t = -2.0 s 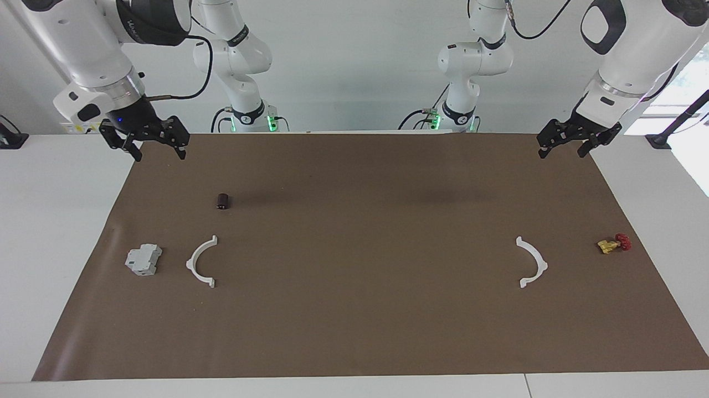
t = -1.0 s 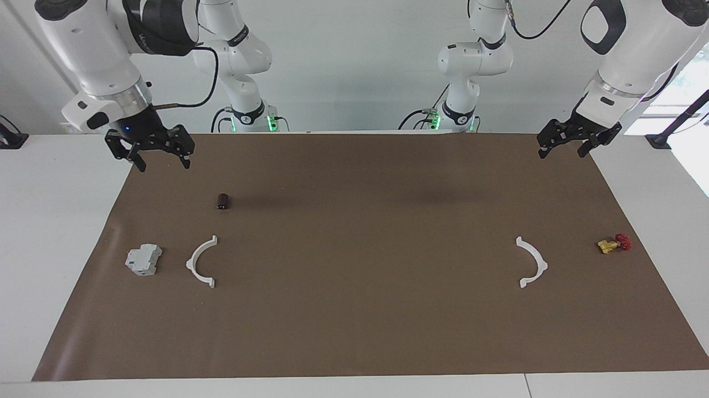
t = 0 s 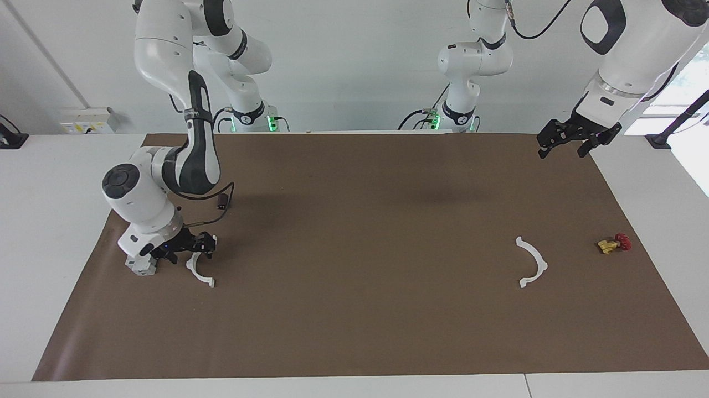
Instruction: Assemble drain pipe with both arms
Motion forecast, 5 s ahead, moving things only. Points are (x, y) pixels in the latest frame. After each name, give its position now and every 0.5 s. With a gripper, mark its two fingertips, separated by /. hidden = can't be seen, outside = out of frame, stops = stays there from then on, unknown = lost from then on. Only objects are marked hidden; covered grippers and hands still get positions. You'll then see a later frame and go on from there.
white half-ring pipe clamp: (201, 261) (201, 261) (222, 256) (306, 245) (349, 246) (353, 251) stops
white half-ring pipe clamp: (533, 262) (533, 262) (533, 262) (533, 262) (533, 262) (535, 264) (530, 264) (490, 260) (419, 255) (393, 257) (382, 255)
robot's left gripper: (545, 155)/(581, 153) (542, 165)/(576, 163) (537, 207)/(570, 207) (533, 247)/(565, 250) (529, 261)/(559, 264) (543, 267)/(550, 267) (548, 265)/(556, 265) (495, 260)/(502, 260) (421, 253)/(428, 252) (400, 256)/(407, 255) (389, 256)/(395, 256)
robot's right gripper: (178, 263)/(207, 258) (182, 266)/(204, 262) (191, 265)/(199, 263) (263, 250)/(270, 249) (344, 249)/(351, 249) (337, 254)/(344, 253) (336, 255)/(345, 254) (294, 236)/(329, 236) (183, 166)/(222, 170) (175, 167)/(213, 169) (170, 168)/(208, 169)

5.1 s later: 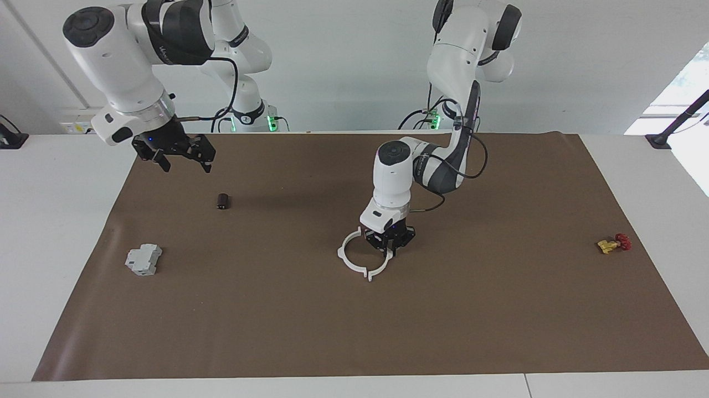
robot's left gripper: (386, 255)/(392, 254) (383, 254)/(390, 254) (381, 253)/(388, 252) (381, 252)/(388, 251) (381, 252)/(388, 251) (375, 254)/(398, 252) (426, 247)/(456, 239) (502, 227)/(533, 219) (540, 185)/(572, 179) (544, 167)/(577, 162) (546, 164)/(579, 161)
robot's right gripper: (169, 169)/(207, 170) (167, 169)/(205, 171) (159, 169)/(198, 170) (154, 167)/(193, 168) stops

